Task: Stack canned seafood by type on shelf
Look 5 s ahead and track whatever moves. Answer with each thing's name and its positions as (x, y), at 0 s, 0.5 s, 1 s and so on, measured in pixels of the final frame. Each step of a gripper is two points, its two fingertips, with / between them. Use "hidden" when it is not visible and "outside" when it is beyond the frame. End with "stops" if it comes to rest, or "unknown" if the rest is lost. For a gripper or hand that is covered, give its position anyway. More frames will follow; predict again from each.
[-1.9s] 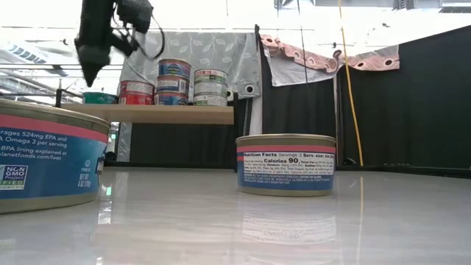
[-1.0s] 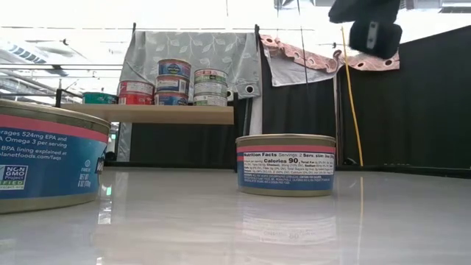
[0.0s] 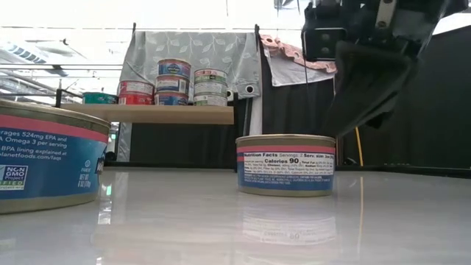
blue can with pink stripe: (286, 165) (293, 156) (341, 145) (334, 147) (330, 148) (325, 149) (272, 4) (177, 8) (176, 28) (182, 45) (183, 47)
robot's left gripper: outside outside outside (270, 85)/(322, 46) (290, 142)/(343, 109) (307, 133)/(334, 115) outside (170, 3)/outside (166, 27)/(174, 14) (177, 47)/(185, 34) (173, 50)/(182, 38)
robot's right gripper: (329, 131)/(329, 131) (342, 158)/(342, 158) (448, 179)/(448, 179) (455, 59)/(455, 59) (458, 53)/(458, 53) (452, 58)/(452, 58) (432, 60)/(432, 60) (409, 51)/(409, 51) (403, 46)/(403, 46) stops

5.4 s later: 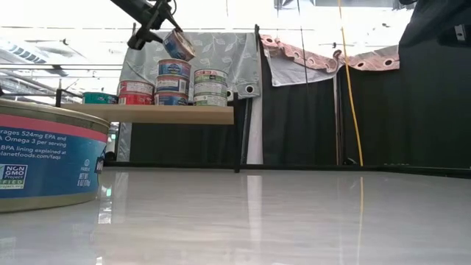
blue can with pink stripe: (180, 46) (183, 39) (182, 36) (178, 36) (176, 37) (176, 43) (175, 48) (172, 50) (174, 51) stops
robot's left gripper: (172, 45)/(180, 32) (174, 37)/(181, 23) (177, 31)/(184, 17) (164, 25)/(169, 10) (169, 41)/(174, 25) (173, 52)/(179, 38) (169, 61)/(179, 41) (162, 57)/(173, 39) (166, 61)/(177, 43) (169, 65)/(180, 48) (170, 64)/(180, 48)
robot's right gripper: (402, 46)/(402, 46) (399, 46)/(399, 46) (394, 47)/(394, 47) (395, 49)/(395, 49) (389, 50)/(389, 50) (388, 48)/(388, 48) (388, 47)/(388, 47) (388, 47)/(388, 47) stops

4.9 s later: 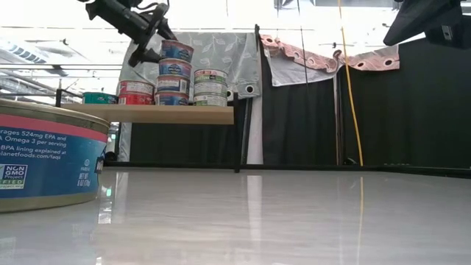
robot's left gripper: (170, 63)/(181, 46) (168, 57)/(178, 44) outside outside outside outside outside outside outside outside outside
robot's right gripper: (386, 44)/(386, 44) (386, 44)/(386, 44) outside outside outside outside outside outside outside outside outside

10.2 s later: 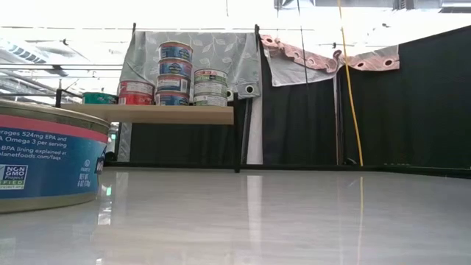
green and white can: hidden hidden hidden hidden hidden (416, 175) (402, 171) (407, 163) (442, 146) (444, 143) (438, 128)
robot's right gripper: outside outside outside outside outside (406, 160)/(406, 160) (437, 152)/(437, 152) (441, 160)/(441, 160) outside outside outside/(405, 70)

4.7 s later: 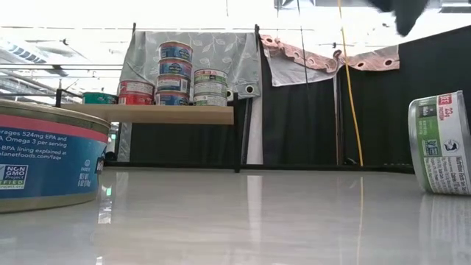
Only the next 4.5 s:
green and white can: (443, 143) (433, 114) (423, 86) (417, 69) (219, 32) (212, 45) (209, 57) (212, 60) stops
robot's right gripper: outside/(408, 29) (470, 87)/(398, 102) outside/(441, 133) outside outside (210, 40)/(213, 50) (210, 49)/(214, 59) (210, 52)/(220, 72) (208, 45)/(222, 71) (206, 45)/(220, 68)

